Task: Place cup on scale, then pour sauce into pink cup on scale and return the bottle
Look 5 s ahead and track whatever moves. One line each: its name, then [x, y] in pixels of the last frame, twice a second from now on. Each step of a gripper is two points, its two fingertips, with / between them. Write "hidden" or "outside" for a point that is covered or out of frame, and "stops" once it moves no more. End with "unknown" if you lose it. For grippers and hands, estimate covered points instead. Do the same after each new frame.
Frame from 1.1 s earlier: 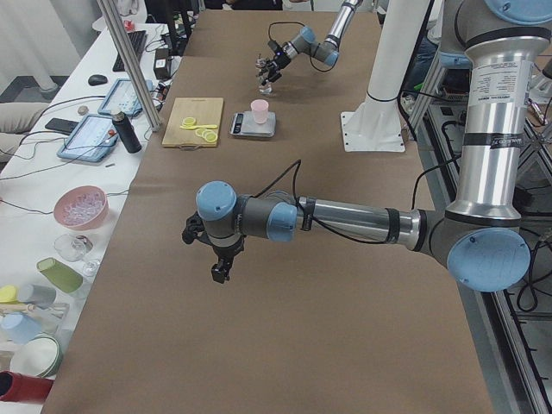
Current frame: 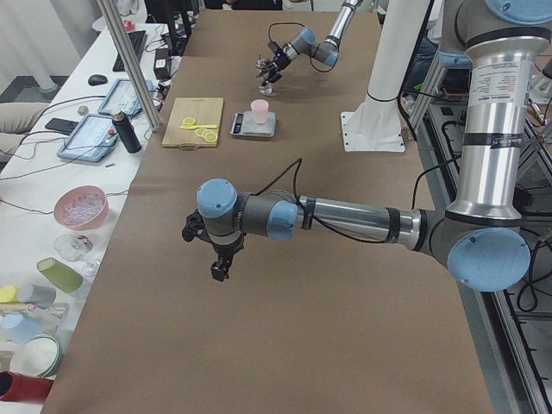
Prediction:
robot's right gripper: [261, 84]/[257, 77] [262, 85]/[257, 77] [264, 84]/[257, 75] [265, 83]/[258, 73] [266, 84]/[260, 74] [270, 84]/[263, 75] [275, 83]/[269, 74] [282, 83]/[275, 74] [287, 77]/[279, 68] [288, 70]/[280, 62] [278, 57]/[272, 49]

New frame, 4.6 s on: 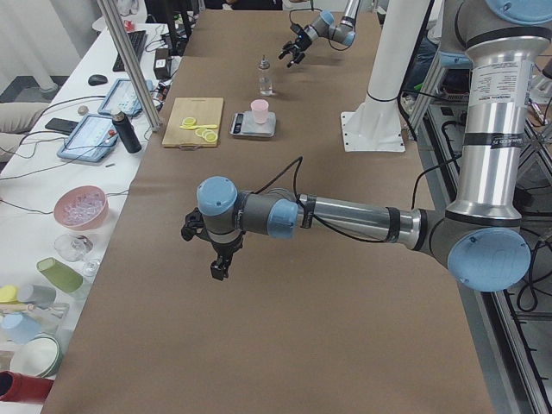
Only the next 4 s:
robot's left gripper: [225, 275]/[238, 249] [225, 276]/[239, 249] [224, 275]/[238, 248] [218, 281]/[231, 252] [220, 299]/[231, 268] [230, 312]/[237, 279] [231, 314]/[236, 281] [232, 320]/[236, 286] [230, 324]/[235, 290]
robot's right gripper: [287, 66]/[280, 59] [275, 54]/[270, 46] [257, 39]/[254, 32] [252, 29]/[249, 21] [249, 17]/[249, 10] outside outside outside outside

